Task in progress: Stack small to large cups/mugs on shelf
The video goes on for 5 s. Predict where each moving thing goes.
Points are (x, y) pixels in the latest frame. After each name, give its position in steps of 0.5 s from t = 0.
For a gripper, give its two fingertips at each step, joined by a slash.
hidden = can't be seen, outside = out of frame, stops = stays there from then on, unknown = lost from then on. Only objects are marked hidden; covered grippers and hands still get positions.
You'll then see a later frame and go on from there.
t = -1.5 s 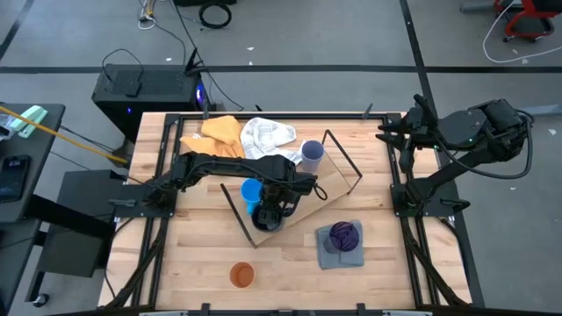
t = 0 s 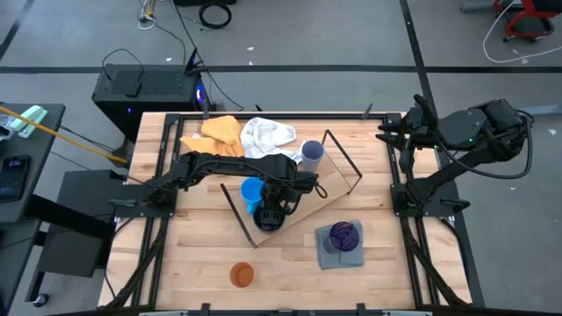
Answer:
robot's left gripper: (267, 203)/(267, 207) (267, 203)/(267, 211) (268, 201)/(267, 212) (272, 199)/(271, 211) (280, 215)/(275, 226) (256, 246)/(253, 258) (233, 254)/(235, 264) (231, 261)/(237, 268) (228, 271)/(234, 277) (235, 267)/(242, 273) (241, 261)/(248, 268)
robot's right gripper: (376, 136)/(378, 128) (376, 136)/(378, 128) (376, 137)/(378, 129) (376, 137)/(378, 130) (375, 137)/(378, 130) (369, 143)/(371, 135) (356, 151)/(358, 144) (349, 154)/(352, 148) (352, 168)/(353, 160) stops

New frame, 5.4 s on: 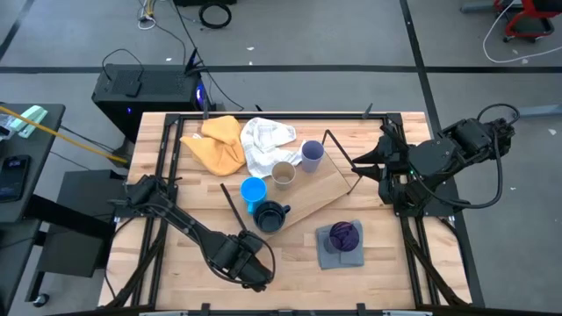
orange cup: hidden hidden hidden hidden (278, 266) (290, 244) (310, 203) (309, 192) (305, 193) (304, 192) (301, 193)
robot's left gripper: (241, 263)/(248, 269) (243, 263)/(249, 269) (245, 266)/(246, 267) (244, 273)/(244, 273) (257, 267)/(257, 267) (279, 226)/(279, 227) (290, 192)/(290, 192) (299, 182)/(299, 182) (300, 180)/(300, 180) (294, 182)/(294, 182) (287, 180)/(287, 180)
robot's right gripper: (352, 170)/(353, 162) (352, 169)/(353, 161) (352, 169)/(353, 161) (352, 169)/(353, 161) (352, 169)/(353, 161) (354, 169)/(355, 161) (361, 163)/(362, 155) stops

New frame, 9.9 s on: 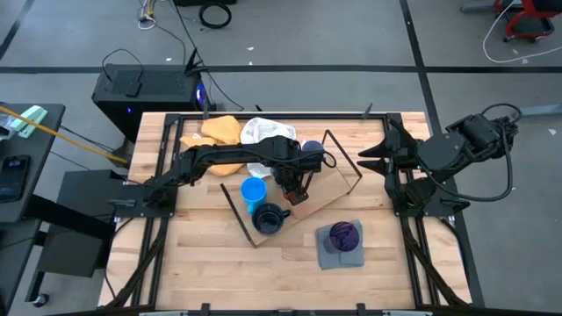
robot's left gripper: (288, 184)/(290, 188) (290, 181)/(292, 186) (291, 182)/(294, 186) (292, 178)/(296, 185) (319, 161)/(323, 169) (340, 149)/(339, 160) (335, 180)/(334, 187) (251, 148)/(252, 153) (229, 164)/(229, 167) (223, 171)/(223, 172) (198, 160)/(198, 161)
robot's right gripper: (358, 163)/(359, 155) (358, 163)/(359, 155) (358, 162)/(359, 154) (358, 162)/(359, 154) (358, 162)/(360, 154) (364, 158)/(365, 150) (370, 152)/(372, 145) (372, 152)/(374, 144) (365, 158)/(367, 151) (350, 167)/(352, 160) (341, 173)/(344, 166)

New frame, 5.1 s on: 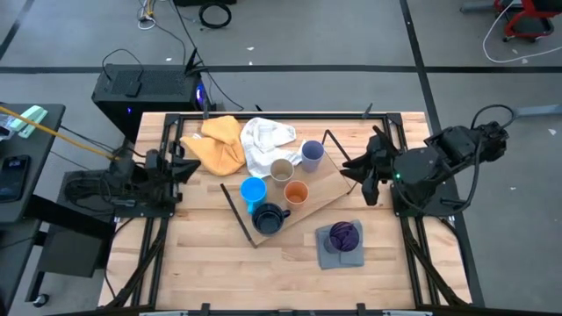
translucent purple cup: (342, 238) (342, 238) (342, 238) (342, 238) (341, 238) (340, 239) (342, 236) (339, 210) (333, 185) (329, 179) (328, 180)
robot's left gripper: (201, 162)/(201, 163) (211, 178)/(211, 178) stops
robot's right gripper: (341, 171)/(344, 165) (340, 168)/(343, 162) (336, 185)/(338, 179) (344, 228)/(346, 220) (343, 227)/(346, 214) (338, 234)/(340, 222) (341, 228)/(341, 228) (340, 198)/(340, 198) (340, 172)/(340, 171) (334, 172)/(334, 172) (333, 171)/(333, 171)

